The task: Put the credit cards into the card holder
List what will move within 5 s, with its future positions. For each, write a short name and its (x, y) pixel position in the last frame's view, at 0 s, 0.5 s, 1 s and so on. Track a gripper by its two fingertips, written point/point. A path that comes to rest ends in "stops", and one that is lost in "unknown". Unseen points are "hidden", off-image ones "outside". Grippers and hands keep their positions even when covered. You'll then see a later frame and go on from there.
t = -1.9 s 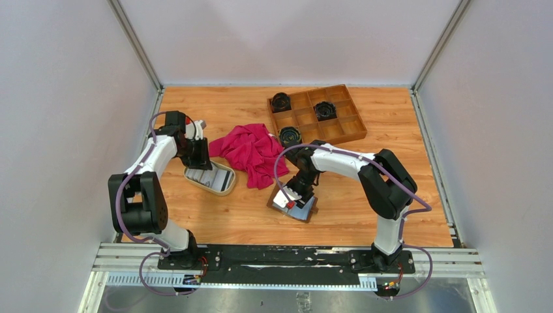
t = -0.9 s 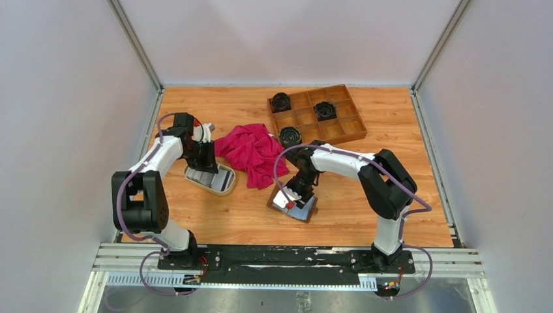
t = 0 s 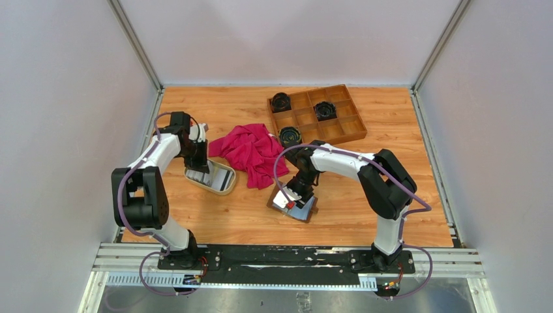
robot's left gripper: (209, 171)/(209, 171) (212, 175)/(214, 174) (212, 172)/(213, 172) (213, 173)/(215, 172) (211, 171)/(212, 171) (206, 164)/(206, 164) (221, 169)/(221, 169) (221, 172)/(221, 172) (223, 174)/(223, 174) (220, 176)/(221, 176) (219, 178)/(222, 177)

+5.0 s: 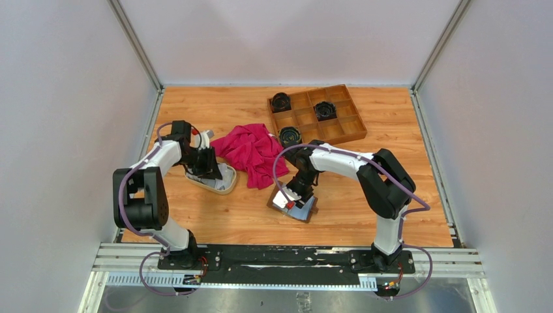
grey credit card with black stripe: (222, 179) (222, 179) (222, 179) (222, 179) (222, 179) (222, 179) (223, 178) (224, 177) (223, 175) (220, 172) (217, 167)
robot's left gripper: (218, 178)/(222, 177) (218, 172)/(221, 171) (219, 168)/(219, 168) (219, 167)/(219, 167) (218, 168)/(218, 168) (219, 170)/(221, 169) (222, 172)/(226, 171) (221, 168)/(224, 167) (221, 167)/(221, 167) (212, 165)/(212, 165) (208, 161)/(208, 161)

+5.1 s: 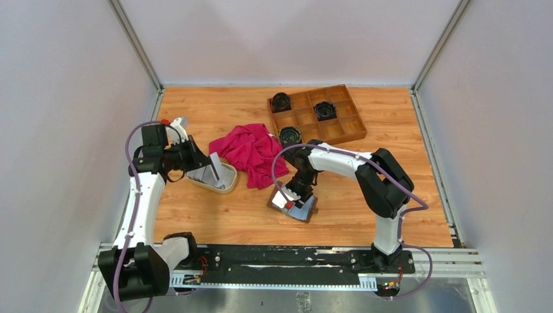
grey credit card with black stripe: (216, 166) (235, 176) (262, 192) (277, 196) (279, 199) (283, 200) (283, 199) (284, 200) stops
robot's left gripper: (211, 161)/(211, 161) (233, 168)/(233, 168) (264, 185)/(264, 185) (274, 190)/(274, 190) (275, 192)/(275, 192) (279, 192)/(279, 192) (282, 191)/(282, 191) (283, 191)/(283, 191) (285, 191)/(285, 191) stops
robot's right gripper: (298, 207)/(290, 202) (298, 207)/(290, 202) (298, 207)/(290, 202) (299, 208)/(291, 202) (301, 205)/(293, 199) (304, 204)/(300, 201) (305, 207)/(303, 206) stops

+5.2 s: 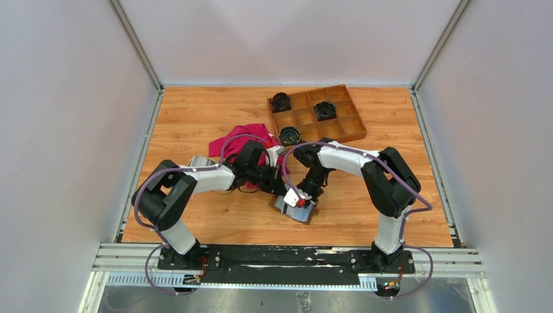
robot's right gripper: (305, 208)/(303, 207) (307, 206)/(304, 204) (310, 203)/(308, 201) (309, 204)/(307, 203) (308, 204)/(307, 203) (308, 204)/(305, 202) (306, 198)/(302, 194) (303, 206)/(296, 200) (292, 208)/(288, 205) (284, 211)/(282, 210) (286, 215)/(284, 214)

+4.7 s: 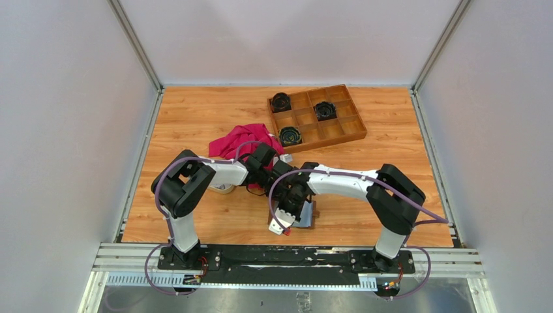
robot's right gripper: (285, 214)/(283, 213) (288, 216)/(287, 216) (292, 217)/(290, 217) (287, 218)/(286, 218) (293, 217)/(292, 217) (302, 210)/(301, 208) (310, 215)/(309, 215) stops

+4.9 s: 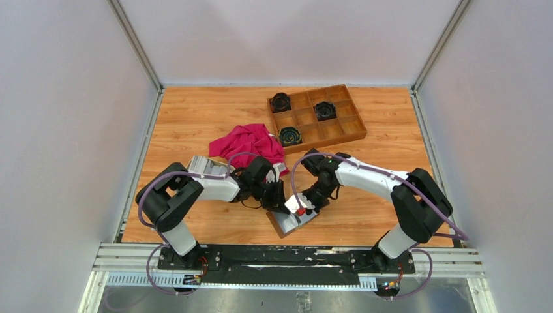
grey credit card with black stripe: (296, 216) (296, 216) (296, 214) (296, 210) (297, 211) (296, 211) hidden (302, 206) stops
brown card holder with clear sleeves: (294, 215) (294, 215) (295, 214) (297, 212) (299, 210) (299, 210) (300, 209) stops
robot's left gripper: (288, 212)/(290, 212) (289, 212)/(290, 212) (291, 211)/(291, 211) (296, 204)/(296, 204) stops
robot's right gripper: (307, 214)/(306, 213) (308, 215)/(307, 214) (308, 211)/(308, 211) (310, 189)/(310, 188) (313, 215)/(313, 214) (296, 219)/(295, 218) (295, 213)/(295, 213) (303, 212)/(303, 212) (311, 194)/(309, 191) (306, 193)/(307, 180) (313, 193)/(317, 183)

